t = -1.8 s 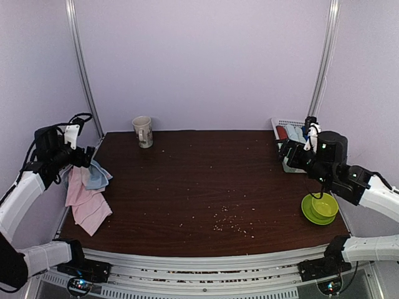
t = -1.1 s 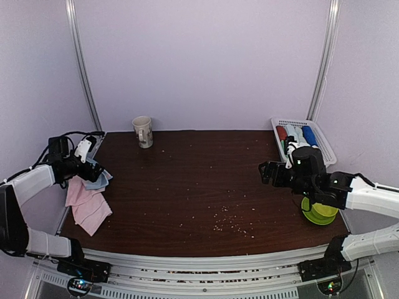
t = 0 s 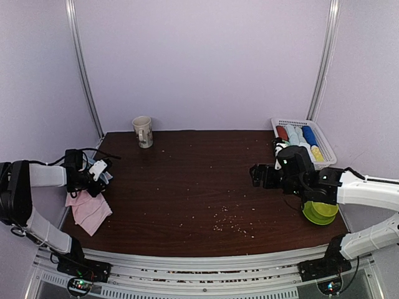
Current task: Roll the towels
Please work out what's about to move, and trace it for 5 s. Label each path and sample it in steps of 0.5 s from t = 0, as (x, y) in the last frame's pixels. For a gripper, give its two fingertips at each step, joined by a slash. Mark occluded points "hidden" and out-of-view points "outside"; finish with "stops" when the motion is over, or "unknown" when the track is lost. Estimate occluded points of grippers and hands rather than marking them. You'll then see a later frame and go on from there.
blue polka-dot towel: (95, 175) (97, 173) (106, 168) (109, 166) (111, 166) (118, 172) (150, 170) (170, 163) (194, 165) (210, 171) (220, 178)
pink towel: (87, 203) (87, 202) (91, 204) (91, 204) (91, 205) (92, 206) (98, 209) (100, 211) (95, 203) (93, 199) (93, 199)
robot's left gripper: (103, 183)/(107, 186) (107, 167)/(108, 167) (124, 139)/(124, 139) (126, 139)/(127, 139) (127, 141)/(127, 141) (123, 142)/(129, 151) (116, 171)/(126, 190) (116, 189)/(125, 203) (105, 178)/(116, 189) (104, 153)/(119, 167) (149, 164)/(154, 187)
robot's right gripper: (250, 171)/(274, 171) (224, 173)/(249, 169) (151, 179)/(174, 163) (123, 196)/(142, 181) (120, 186)/(127, 181) (138, 181)/(138, 181) (172, 133)/(172, 133) (187, 129)/(188, 129) (219, 122)/(219, 122) (239, 136)/(239, 136) (261, 152)/(262, 152)

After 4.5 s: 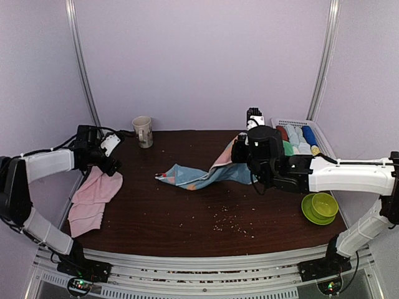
blue polka-dot towel: (211, 172) (221, 178) (228, 182) (229, 182) (232, 183) (225, 187) (217, 191) (210, 195) (207, 196) (201, 195) (196, 193)
robot's left gripper: (106, 150)/(121, 166) (152, 167)/(156, 190) (176, 175)/(176, 194) (181, 177)/(180, 190) (184, 174)/(184, 181) (184, 181)/(184, 182) (179, 179)/(179, 179) (167, 196)/(167, 198) (165, 195)/(165, 195) (154, 181)/(154, 181) (153, 173)/(153, 173)
robot's right gripper: (240, 137)/(241, 137) (262, 153)/(262, 153) (266, 161)/(266, 161) (266, 162)/(266, 162) (264, 164)/(264, 164) (263, 167)/(263, 167) (262, 174)/(262, 174) (258, 182)/(258, 182) (251, 187)/(261, 187) (252, 183)/(269, 180) (254, 192)/(270, 189)

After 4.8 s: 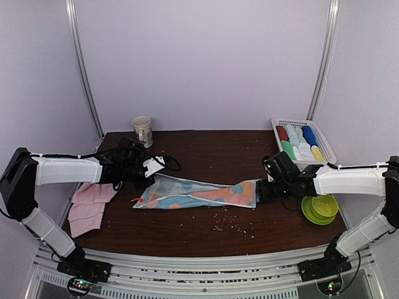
blue polka-dot towel: (197, 194) (194, 192) (192, 190) (189, 188) (187, 190) (186, 191) (186, 192) (186, 192) (186, 193) (189, 187) (194, 180)
robot's left gripper: (154, 174)/(154, 175) (154, 156)/(154, 156) (154, 150)/(155, 151) (153, 150)/(153, 150) (146, 147)/(146, 147) (142, 151)/(142, 151) (142, 152)/(142, 153) (142, 154)/(142, 154) (142, 155)/(142, 155) (141, 144)/(142, 144) (126, 126)/(126, 126)
robot's right gripper: (256, 191)/(272, 188) (248, 180)/(266, 179) (235, 172)/(252, 174) (236, 187)/(236, 187) (222, 213)/(228, 209) (250, 204)/(264, 203) (249, 208)/(260, 209) (246, 207)/(252, 208) (249, 205)/(251, 206) (251, 182)/(251, 182) (275, 140)/(276, 140)

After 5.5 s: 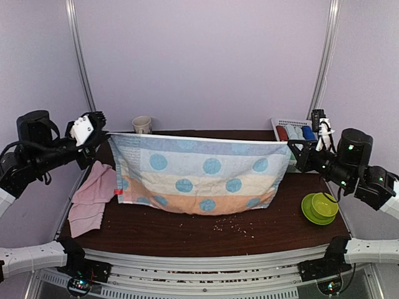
blue polka-dot towel: (198, 173) (203, 194) (206, 190) (206, 192) (206, 196) (206, 199) (206, 201) stops
robot's left gripper: (109, 135)/(109, 135) (138, 176)/(138, 176) (144, 166)/(145, 167) (145, 164)/(145, 164) (143, 173)/(143, 174) (141, 186)/(141, 186) (140, 194)/(140, 194) (140, 200)/(140, 201) (141, 208)/(141, 209) (142, 213)/(142, 216) (142, 202)/(139, 221)
robot's right gripper: (288, 143)/(288, 143) (260, 158)/(260, 158) (262, 154)/(262, 154) (263, 161)/(263, 161) (270, 171)/(270, 171) (273, 176)/(274, 176) (271, 184)/(271, 184) (272, 186)/(272, 186) (271, 190)/(272, 189) (272, 189)/(273, 189) (264, 193)/(276, 186)

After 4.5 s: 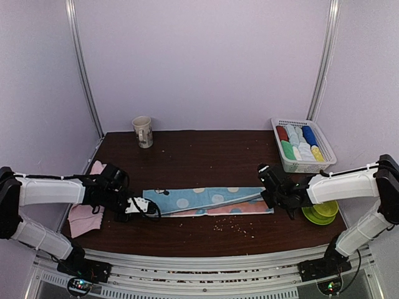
robot's left gripper: (142, 213)/(142, 216) (142, 202)/(139, 221) (142, 178)/(144, 204) (142, 171)/(149, 193) (139, 169)/(147, 189) (135, 164)/(145, 185) (143, 166)/(150, 182) (146, 185)/(150, 194) (147, 192)/(149, 196) (147, 191)/(147, 191) (139, 180)/(145, 192)
robot's right gripper: (272, 189)/(273, 189) (264, 193)/(276, 186) (266, 175)/(287, 169) (259, 188)/(277, 182) (258, 190)/(275, 184) (259, 188)/(275, 182) (259, 188)/(275, 182) (259, 188)/(275, 182) (259, 188)/(275, 182) (259, 187)/(275, 181) (259, 188)/(279, 181)

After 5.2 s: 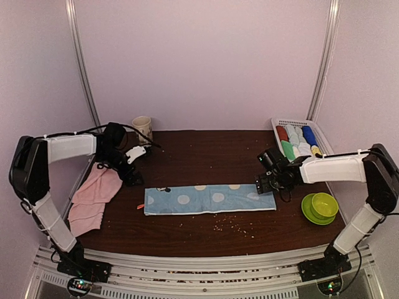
blue polka-dot towel: (209, 199) (209, 199) (209, 199) (209, 199) (209, 199) (208, 199) (208, 199) (208, 199) (208, 199) (212, 199) (226, 196)
robot's left gripper: (135, 168)/(143, 184) (135, 176)/(143, 195) (129, 176)/(137, 197) (127, 179)/(135, 201) stops
robot's right gripper: (260, 184)/(280, 179) (267, 190)/(282, 193) (260, 189)/(270, 193) (268, 199)/(278, 203) (264, 203)/(274, 208) (263, 200)/(270, 204) (265, 198)/(274, 204) (265, 192)/(274, 198) (269, 196)/(271, 198) (274, 200)/(274, 200) (281, 178)/(281, 178)

